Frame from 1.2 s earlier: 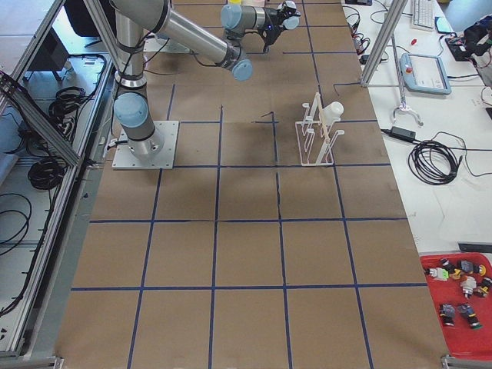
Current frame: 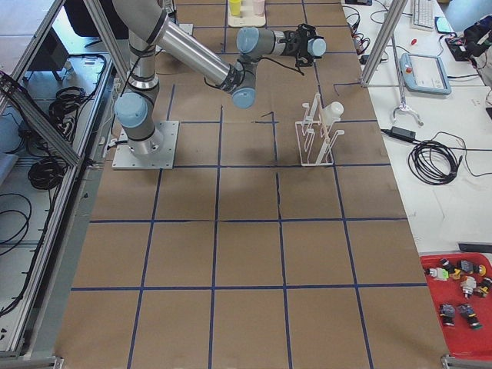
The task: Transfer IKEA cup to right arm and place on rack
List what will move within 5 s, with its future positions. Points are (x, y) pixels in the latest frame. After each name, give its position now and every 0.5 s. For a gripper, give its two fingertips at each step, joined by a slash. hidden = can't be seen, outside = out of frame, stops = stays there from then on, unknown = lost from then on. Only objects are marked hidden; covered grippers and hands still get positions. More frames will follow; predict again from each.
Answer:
light blue cup: (316, 48) (329, 74) (342, 99) (353, 123) (350, 124) (347, 125) (343, 130) (337, 138) stops
robot's right gripper: (327, 50)/(327, 66) (335, 76)/(338, 89) (354, 104)/(356, 117) (362, 114)/(365, 127) (360, 112)/(364, 124) (357, 115)/(360, 128) (350, 118)/(353, 131) (349, 114)/(352, 132) (352, 105)/(356, 123) (345, 90)/(348, 110) (323, 75)/(325, 93)

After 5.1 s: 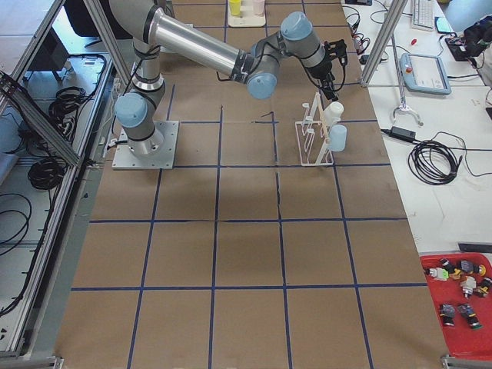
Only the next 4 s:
robot's right gripper: (317, 71)/(319, 88) (288, 54)/(289, 71) (273, 45)/(274, 59) (259, 47)/(260, 61) (260, 43)/(259, 58) stops

